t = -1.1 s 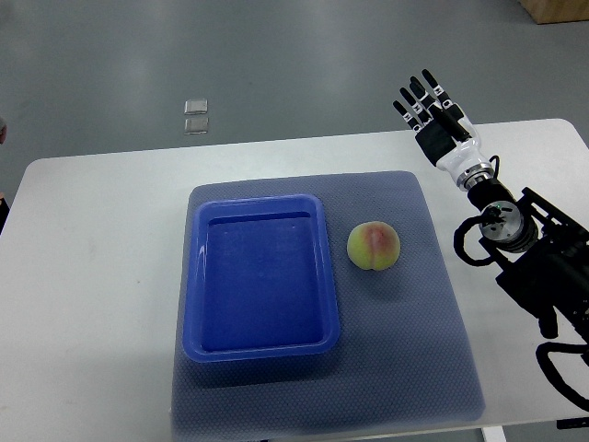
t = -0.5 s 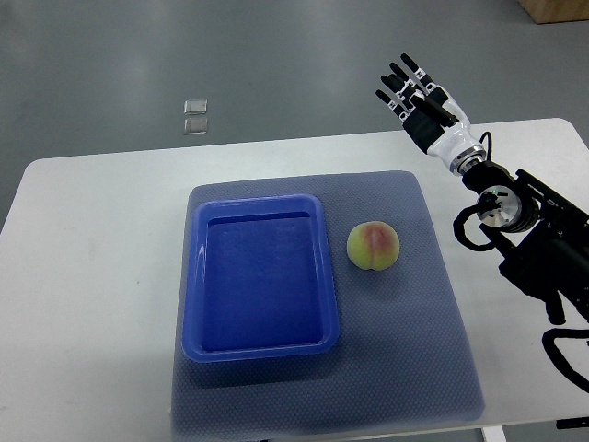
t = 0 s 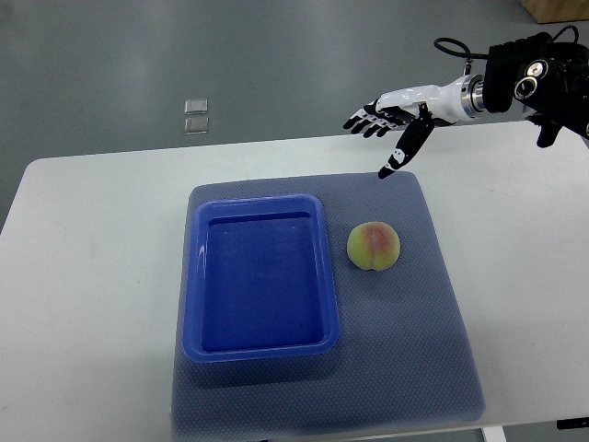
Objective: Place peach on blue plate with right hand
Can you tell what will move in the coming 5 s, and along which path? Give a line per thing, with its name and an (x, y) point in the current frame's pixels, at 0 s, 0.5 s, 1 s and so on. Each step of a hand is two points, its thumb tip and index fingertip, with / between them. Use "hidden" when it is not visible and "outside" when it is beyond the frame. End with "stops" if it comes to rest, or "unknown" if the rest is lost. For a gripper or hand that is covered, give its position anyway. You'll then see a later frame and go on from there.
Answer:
yellow-red peach: (374, 246) (374, 246) (373, 246) (372, 246) (370, 246) (373, 192) (374, 109) (277, 181) (237, 267) (249, 271) (253, 272)
right robot hand: (381, 175)/(352, 130) (410, 214)/(359, 178) (404, 239)/(358, 203) (393, 251)/(357, 212) (383, 262)/(357, 220) (382, 216)/(358, 168) (386, 139)/(353, 83) (290, 206)/(259, 156) (251, 288)/(222, 245) (259, 250)/(227, 202) (259, 193)/(222, 138)

